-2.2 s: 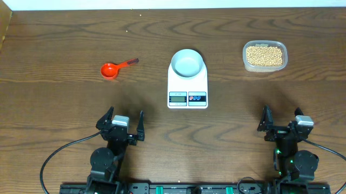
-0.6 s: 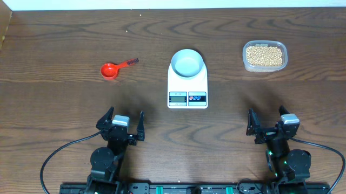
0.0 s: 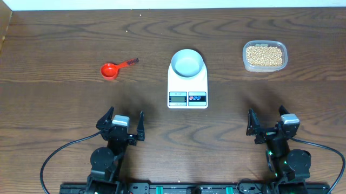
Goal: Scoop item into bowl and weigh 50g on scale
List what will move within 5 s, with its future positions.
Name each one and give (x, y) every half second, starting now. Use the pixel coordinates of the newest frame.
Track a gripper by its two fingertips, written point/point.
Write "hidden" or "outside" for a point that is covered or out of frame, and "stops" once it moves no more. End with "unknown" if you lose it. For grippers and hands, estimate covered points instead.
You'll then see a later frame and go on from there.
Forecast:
robot's left gripper: (114, 107)/(142, 113) (114, 107)/(142, 113) (114, 107)/(142, 113) (114, 107)/(142, 113) (114, 107)/(142, 113) (110, 101)/(139, 106) (114, 71)/(143, 78) (100, 57)/(123, 56) (93, 68)/(108, 63) (94, 73)/(105, 68) (98, 78)/(106, 74)

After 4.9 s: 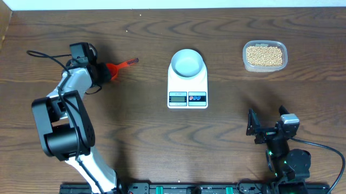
red measuring scoop: (117, 69) (116, 70) (131, 60) (169, 80) (180, 86) (182, 86) (184, 86) (187, 84) stops
robot's left gripper: (97, 76)/(105, 73) (102, 76)/(103, 75) (110, 57)/(111, 57) (158, 81)/(159, 81) (168, 83)/(169, 83) (169, 81)/(170, 81) (169, 81)/(170, 81) (171, 80)/(172, 80) (177, 83)/(178, 83) (174, 82)/(175, 82) (173, 81)/(174, 81)
robot's right gripper: (251, 110)/(279, 107) (251, 110)/(279, 107) (251, 110)/(279, 107) (245, 112)/(273, 106) (243, 106)/(271, 97) (232, 78)/(257, 68) (229, 69)/(249, 61) (208, 73)/(214, 70) (194, 81)/(197, 79) (193, 83)/(197, 82) (195, 86)/(197, 85)

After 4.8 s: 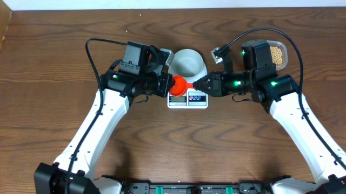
red measuring scoop: (188, 86) (188, 86) (191, 85) (233, 72) (261, 66) (268, 71) (271, 73) stops
robot's left gripper: (173, 81)/(174, 82) (173, 81)/(174, 81) (167, 79)/(180, 84) (163, 78)/(184, 85) (162, 66)/(184, 73) (157, 66)/(179, 66) (169, 90)/(184, 91) (181, 91)/(186, 91) (187, 97)/(195, 98) (192, 95)/(202, 97) (192, 96)/(202, 98)
robot's right gripper: (194, 85)/(197, 85) (196, 86)/(196, 85) (198, 84)/(198, 84) (226, 74)/(226, 74) (268, 69)/(268, 69) (270, 74)/(270, 74) (271, 74)/(271, 74) stops

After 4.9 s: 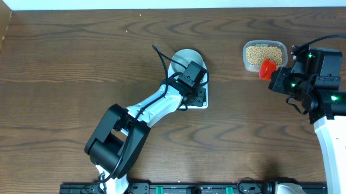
robot's left gripper: (192, 95)/(202, 98) (192, 96)/(202, 98) (192, 96)/(204, 99) (192, 96)/(207, 99) (192, 95)/(207, 99) (193, 96)/(208, 99) stops

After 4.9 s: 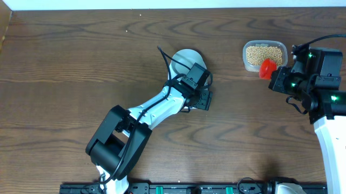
robot's left gripper: (194, 97)/(209, 101) (194, 97)/(209, 101) (192, 96)/(207, 100) (192, 96)/(207, 100) (192, 96)/(207, 100) (192, 96)/(207, 100) (192, 97)/(207, 101) (194, 87)/(210, 91) (194, 87)/(210, 92) (194, 94)/(209, 98) (194, 95)/(209, 99)

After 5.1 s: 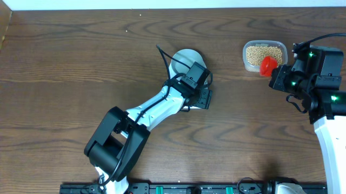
robot's left gripper: (194, 95)/(209, 100) (194, 96)/(209, 100) (194, 96)/(208, 101) (193, 96)/(208, 100) (194, 89)/(210, 93) (182, 88)/(199, 92) (173, 97)/(189, 102) (171, 98)/(187, 105) (167, 96)/(183, 102) (163, 93)/(179, 101) (160, 96)/(178, 105)

